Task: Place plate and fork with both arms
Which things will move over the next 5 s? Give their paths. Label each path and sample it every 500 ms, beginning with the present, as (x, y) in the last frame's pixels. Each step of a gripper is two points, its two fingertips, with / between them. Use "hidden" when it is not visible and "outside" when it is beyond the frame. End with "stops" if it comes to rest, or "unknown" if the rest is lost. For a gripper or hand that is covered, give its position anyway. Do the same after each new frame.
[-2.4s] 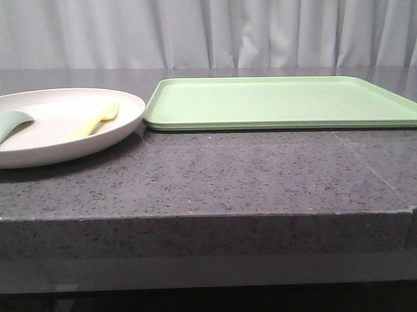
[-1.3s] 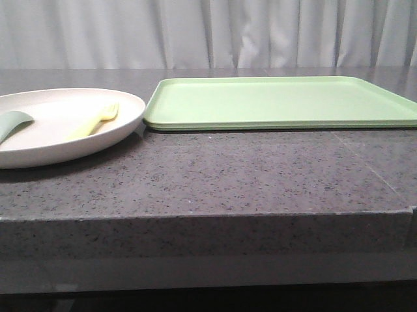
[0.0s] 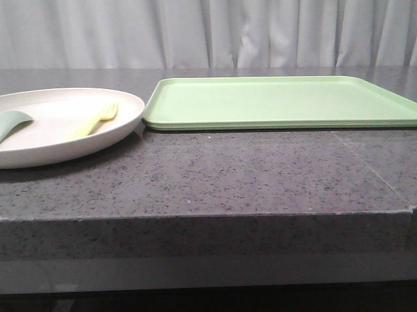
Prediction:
pale pink plate: (63, 127) (63, 127) (63, 127) (63, 127) (62, 127) (61, 127) (62, 122) (65, 92) (130, 54) (246, 55) (287, 72)
yellow fork: (94, 122) (94, 122) (94, 122) (93, 122) (92, 122) (90, 122) (92, 118) (94, 92) (168, 53) (286, 56) (318, 76)
grey-green spoon: (9, 125) (9, 125) (9, 125) (9, 124) (9, 124) (9, 123) (10, 117) (12, 87) (84, 50) (203, 53) (245, 71)
robot's left gripper: outside outside outside outside outside outside outside outside (18, 41)/(20, 39) (187, 45)/(189, 44) (215, 68)/(217, 66)

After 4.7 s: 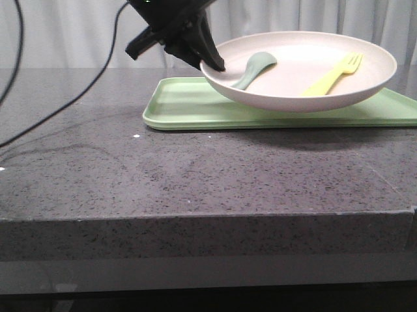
pale pink plate: (298, 72) (278, 72) (272, 77) (271, 83) (269, 90) stops
yellow fork: (333, 76) (307, 76) (300, 80) (299, 85) (299, 91) stops
grey-green spoon: (253, 70) (239, 71) (236, 76) (235, 83) (234, 89) stops
robot's left gripper: (211, 66)/(213, 65) (205, 70)/(207, 68) (198, 86)/(200, 85) (192, 90)/(214, 78) (152, 12)/(166, 8) outside outside outside outside stops
robot's right gripper: outside outside outside outside outside outside outside outside outside/(357, 4) (280, 70)/(316, 76) (279, 87)/(311, 91)

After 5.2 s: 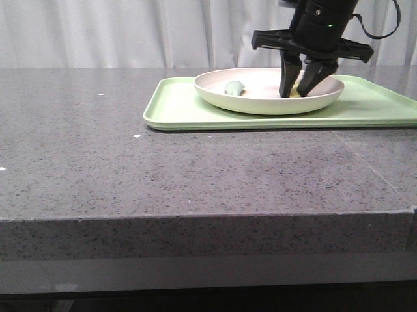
yellow fork: (297, 92) (302, 68) (342, 46) (380, 71) (374, 100) stops
robot's right gripper: (289, 89)/(302, 91) (290, 64)/(296, 65) (351, 43)/(358, 43) (375, 80)/(382, 80) (368, 89)/(387, 89) (397, 12)/(401, 12) outside outside outside outside outside

